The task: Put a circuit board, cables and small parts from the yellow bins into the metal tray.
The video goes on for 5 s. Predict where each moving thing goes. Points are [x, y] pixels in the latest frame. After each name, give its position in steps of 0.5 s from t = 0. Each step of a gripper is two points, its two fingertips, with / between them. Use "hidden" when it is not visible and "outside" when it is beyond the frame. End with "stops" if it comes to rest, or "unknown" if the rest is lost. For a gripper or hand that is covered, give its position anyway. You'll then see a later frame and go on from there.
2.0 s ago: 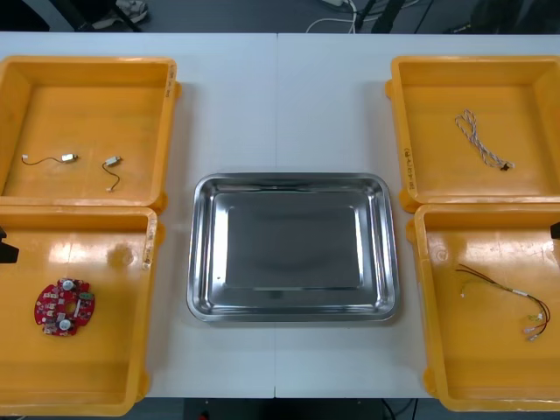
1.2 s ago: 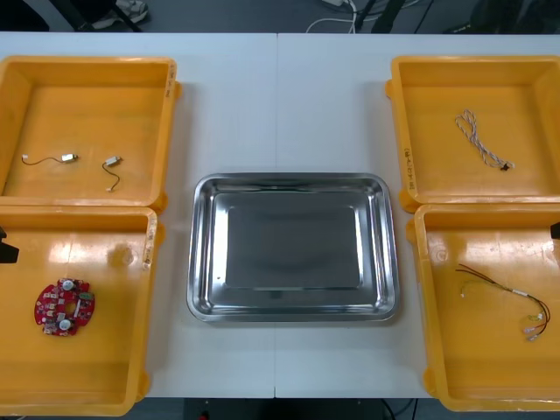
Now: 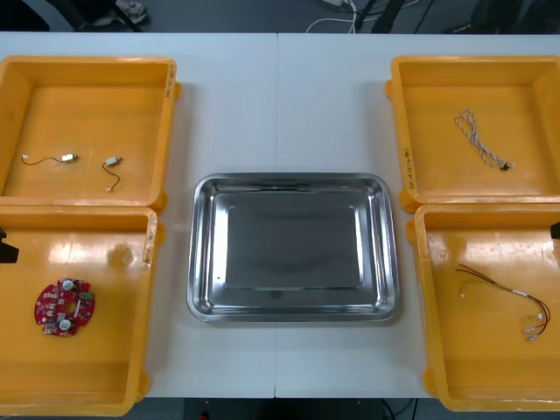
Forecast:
robot's left gripper: [17, 257]/outside [17, 257]/outside [17, 257]/outside [17, 257]/outside [17, 257]/outside [17, 257]/outside [14, 257]/outside [11, 261]/outside [18, 268]/outside [28, 275]/[15, 247] [45, 271]/[42, 239]
robot's right gripper: [551, 234]/outside [551, 234]/outside [551, 234]/outside [551, 234]/outside [551, 234]/outside [551, 234]/outside [551, 234]/outside [550, 225]/outside [542, 240]/outside [529, 268]/outside [512, 274]/[539, 292]

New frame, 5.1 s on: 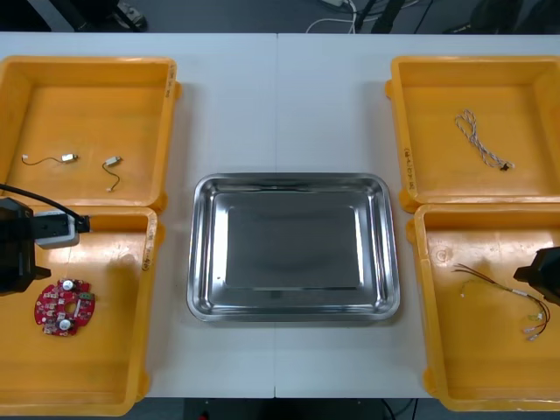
round red circuit board: [65, 307] [65, 307] [65, 307] [65, 307] [65, 308] [66, 313] [67, 318] [57, 308] [46, 298] [36, 288] [83, 267]
multicoloured wire harness: [513, 298] [513, 298] [513, 298] [513, 298] [513, 298] [513, 298] [513, 298] [513, 299] [514, 300] [514, 300] [535, 293]
robot's left gripper: [49, 273]/[47, 241] [65, 274]/[64, 243] [79, 295]/[79, 265] [87, 299]/[86, 270] [87, 307]/[88, 278] [89, 309]/[90, 280] [96, 303]/[96, 300] [96, 302]/[96, 299] [83, 298]/[83, 294] [66, 270]/[66, 266] [82, 224]/[80, 220]
robot's right gripper: [514, 276]/[541, 294] [519, 290]/[543, 316] [517, 274]/[537, 301] [521, 271]/[535, 300] [522, 273]/[531, 302] [510, 274]/[519, 302] [509, 270]/[516, 298] [510, 274]/[517, 302] [510, 284]/[511, 289] [514, 292]/[514, 292] [540, 295]/[541, 295]

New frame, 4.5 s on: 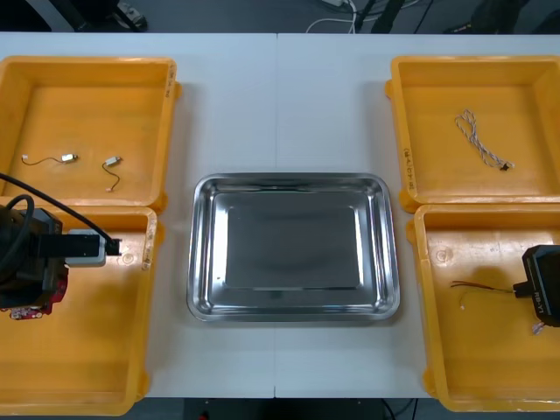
round red circuit board: [36, 288] [83, 267] [130, 247] [166, 256] [203, 265] [236, 273] [247, 275] [246, 279] [244, 281] stops
multicoloured wire harness: [514, 300] [535, 293] [555, 285] [546, 267] [537, 248] [522, 232] [485, 230] [472, 228] [468, 231] [465, 234] [444, 245]
robot's left gripper: [66, 270]/[66, 266] [82, 224]/[80, 220] [146, 212]/[143, 210] [206, 223]/[204, 221] [225, 244]/[222, 242] [238, 240]/[235, 238] [250, 245]/[247, 243] [249, 249]/[246, 248] [250, 251]/[247, 249] [259, 256]/[237, 243] [256, 256]/[234, 243]
robot's right gripper: [514, 292]/[514, 292] [540, 295]/[541, 295] outside outside outside [508, 214]/[508, 214] [470, 212]/[471, 212] [453, 212]/[454, 211] [447, 217]/[447, 216] [446, 219]/[447, 218] [439, 221]/[439, 220]

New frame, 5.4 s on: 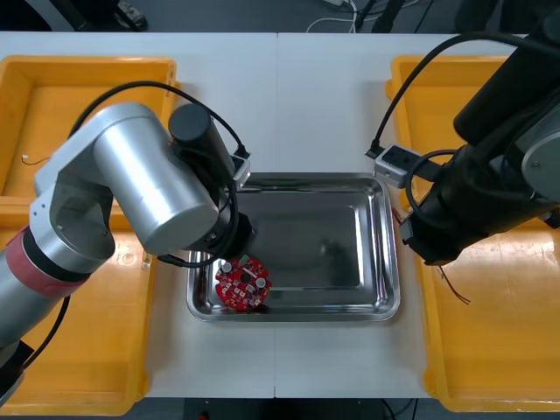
multicoloured wire harness: [428, 254] [382, 266] [350, 276] [350, 280] [347, 284] stops
small silver part with wire: [52, 159] [52, 159] [52, 159] [52, 159] [52, 159] [52, 159] [52, 159] [52, 159] [52, 159] [53, 163] [60, 170]
robot's left gripper: [235, 241]/[210, 231] [195, 192]/[167, 186] [146, 164]/[119, 157] [103, 159]/[75, 153] [94, 159]/[66, 155] [84, 150]/[58, 145] [84, 150]/[60, 143] [84, 157]/[61, 152] [83, 160]/[60, 155] [77, 157]/[65, 155] [73, 158]/[68, 157]
robot's right gripper: [410, 240]/[411, 240] [361, 260]/[361, 259] [335, 270]/[335, 269] [333, 269]/[333, 269] [329, 290]/[329, 290] [331, 288]/[331, 287] [330, 299]/[330, 270] [342, 284]/[345, 255] [356, 242]/[364, 214] [396, 194]/[409, 168] [464, 158]/[484, 137]

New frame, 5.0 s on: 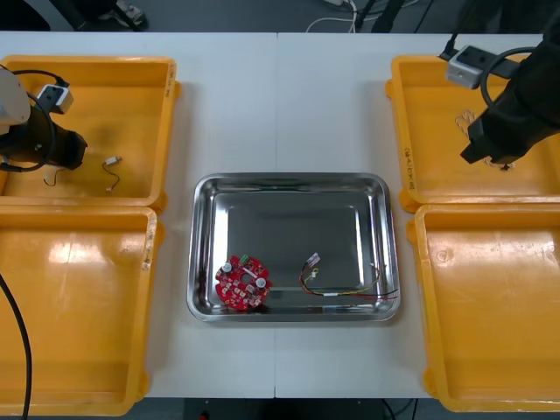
small silver part with wire: [60, 170] [56, 168] [50, 154] [87, 155] [141, 178] [175, 194] hidden hidden hidden hidden hidden
robot's left gripper: [73, 158]/[68, 157] [72, 158]/[67, 157] [66, 138]/[61, 136] [98, 136]/[93, 134] [154, 161]/[149, 158] [205, 191]/[200, 189] [229, 213]/[224, 211] [244, 209]/[239, 207] [240, 210]/[235, 208] [249, 214]/[227, 205] [250, 215]/[226, 205]
robot's right gripper: [464, 158]/[484, 137] [504, 143]/[530, 128] [530, 140]/outside [525, 132]/[554, 127] [500, 136]/[527, 133] [484, 128]/[510, 125] [482, 137]/[506, 132] [478, 147]/[501, 141] [470, 153]/[492, 149] [466, 148]/[488, 143] [476, 144]/[476, 144]

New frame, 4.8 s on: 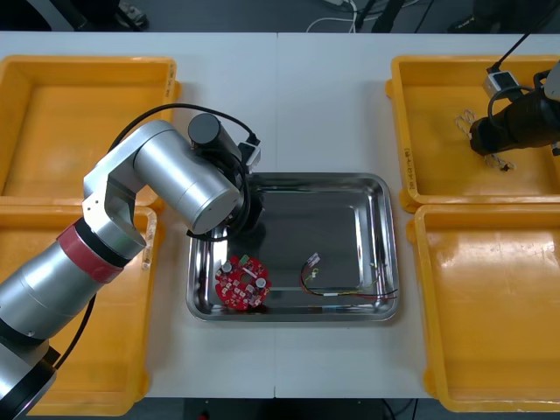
twisted white cable: [481, 142] [484, 142] [478, 135] [464, 128] [450, 122] [437, 115] [382, 151] [338, 180] [320, 208] [321, 216] [321, 221]
robot's left gripper: [250, 215]/[226, 205] [248, 222]/[223, 210] [233, 204]/[207, 195] [183, 175]/[154, 170] [142, 157]/[114, 151] [131, 147]/[103, 144] [127, 155]/[101, 150] [126, 160]/[101, 156] [127, 159]/[103, 155] [125, 158]/[109, 156] [118, 157]/[115, 157]
robot's right gripper: [472, 146]/[481, 144] [476, 144]/[476, 144] [472, 135]/[473, 135] [483, 125]/[484, 125] [494, 123]/[495, 123] [441, 119]/[441, 119] [387, 154]/[387, 153] [343, 176]/[343, 175] [324, 200]/[324, 199] [322, 210]/[322, 209] [323, 213]/[323, 213]

